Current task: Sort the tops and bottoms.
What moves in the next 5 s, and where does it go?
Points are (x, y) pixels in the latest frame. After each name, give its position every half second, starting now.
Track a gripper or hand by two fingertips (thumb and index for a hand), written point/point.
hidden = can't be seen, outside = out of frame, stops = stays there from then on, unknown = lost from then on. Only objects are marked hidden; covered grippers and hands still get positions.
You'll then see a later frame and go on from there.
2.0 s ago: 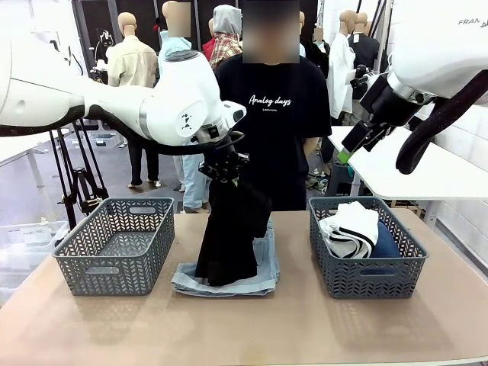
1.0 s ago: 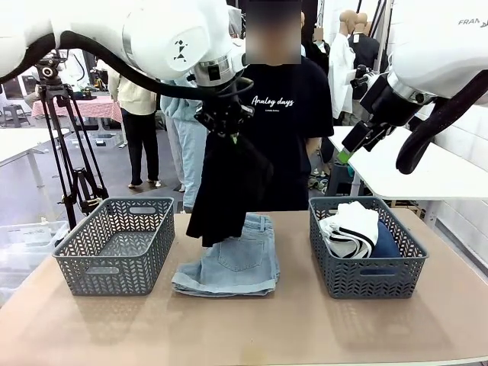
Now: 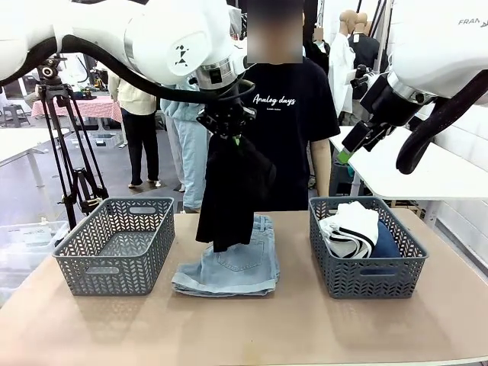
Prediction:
black shorts: (234, 192) (233, 192) (233, 192) (233, 192) (233, 192) (233, 192) (233, 192) (233, 192) (234, 192) (268, 175) (330, 143)
hand on the right: (319, 219)/(323, 228) (312, 217)/(315, 226) (313, 217)/(316, 226) (332, 215)/(337, 224) (358, 153)/(361, 165) (357, 146)/(361, 162) (355, 148)/(360, 165) (349, 146)/(357, 163) stops
robot's left gripper: (235, 144)/(232, 143) (235, 144)/(232, 143) (235, 144)/(232, 143) (235, 144)/(232, 143) (235, 144)/(232, 143) (235, 144)/(232, 143) (235, 144)/(232, 143) (235, 143)/(232, 143) (235, 143)/(232, 143) (268, 127)/(264, 127) (317, 94)/(314, 94)
robot's right gripper: (365, 150)/(342, 159) (365, 150)/(342, 159) (365, 150)/(342, 159) (365, 150)/(342, 159) (365, 150)/(342, 159) (365, 150)/(342, 159) (365, 150)/(342, 159) (388, 134)/(363, 145) (435, 135)/(407, 143) stops

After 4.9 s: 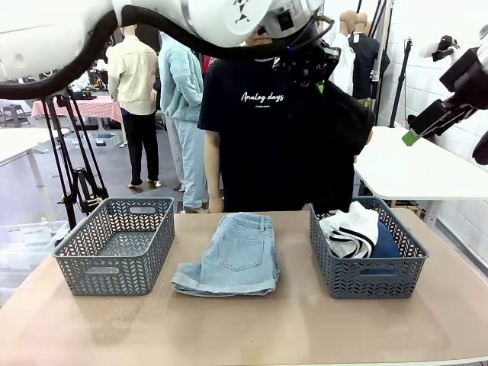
black shorts: (333, 143) (319, 143) (326, 149) (368, 159) (361, 189) (361, 194) (363, 208) (364, 222) stops
hand on the right: (347, 145)/(355, 162) (343, 147)/(349, 165) outside (319, 178)/(326, 185) (284, 194)/(287, 202) outside outside outside outside outside outside
hand on the left: (222, 217)/(217, 225) (216, 217)/(211, 225) (210, 218)/(205, 226) (207, 219)/(203, 227) (205, 213)/(201, 221) outside outside outside outside outside outside
robot's left gripper: (317, 91)/(314, 91) (318, 92)/(314, 92) (330, 94)/(327, 95) (370, 111)/(367, 112) (369, 152)/(366, 153) (368, 159)/(364, 160) (365, 182)/(362, 182) (353, 212)/(350, 212) (347, 230)/(344, 229) (351, 218)/(348, 218) (363, 200)/(344, 199)

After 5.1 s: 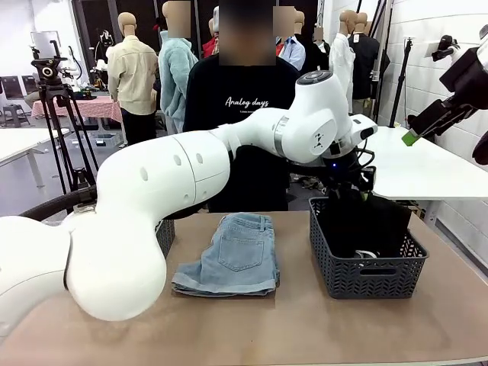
robot's left gripper: (365, 197)/(343, 195) (360, 191)/(327, 189) (356, 187)/(323, 186) (354, 188)/(322, 187) (354, 189)/(322, 188) (311, 196)/(276, 190) (303, 170)/(265, 169) (295, 179)/(259, 175) (252, 151)/(220, 149) (231, 143)/(200, 142) (236, 148)/(206, 147)

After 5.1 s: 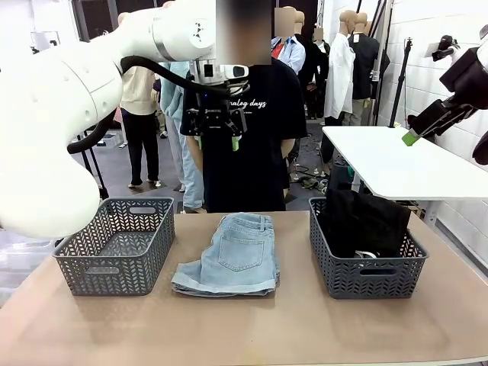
robot's left gripper: (235, 149)/(204, 148) (187, 188)/(156, 184) (190, 182)/(165, 178) (166, 179)/(138, 176) (169, 176)/(141, 172) (170, 172)/(142, 168) (137, 162)/(112, 157) stops

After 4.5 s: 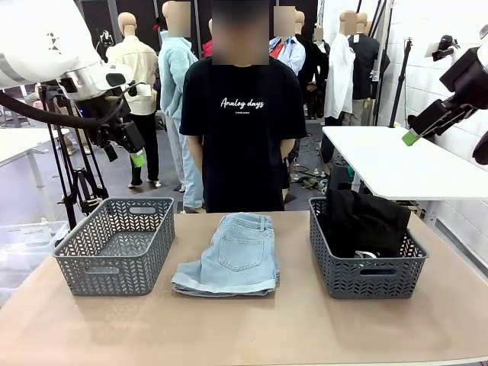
robot's right gripper: (433, 134)/(406, 142) (433, 134)/(406, 142) (432, 132)/(404, 140) (321, 157)/(297, 163) (281, 183)/(259, 191) (277, 180)/(253, 187) (236, 211)/(209, 215) (231, 211)/(204, 215) (237, 211)/(210, 216) (271, 208)/(242, 214) (273, 222)/(245, 227)

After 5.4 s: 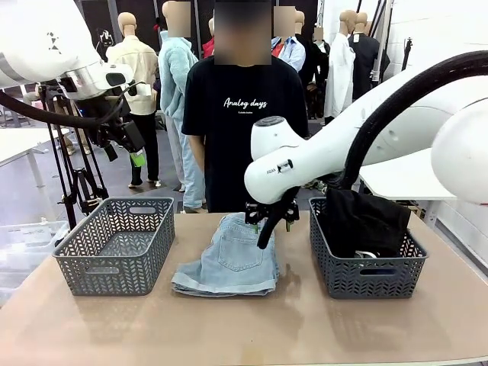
light blue denim shorts: (234, 260) (234, 260) (234, 260) (234, 260) (234, 260) (234, 260) (235, 260) (235, 260) (244, 249) (254, 238) (254, 242)
robot's right gripper: (285, 229)/(256, 230) (288, 244)/(258, 241) (275, 248)/(245, 247) (271, 250)/(242, 250) (273, 249)/(244, 249) (273, 253)/(249, 253) (265, 254)/(256, 254) (262, 254)/(259, 254) (261, 208)/(258, 208) (261, 168)/(257, 168) (265, 175)/(261, 175)

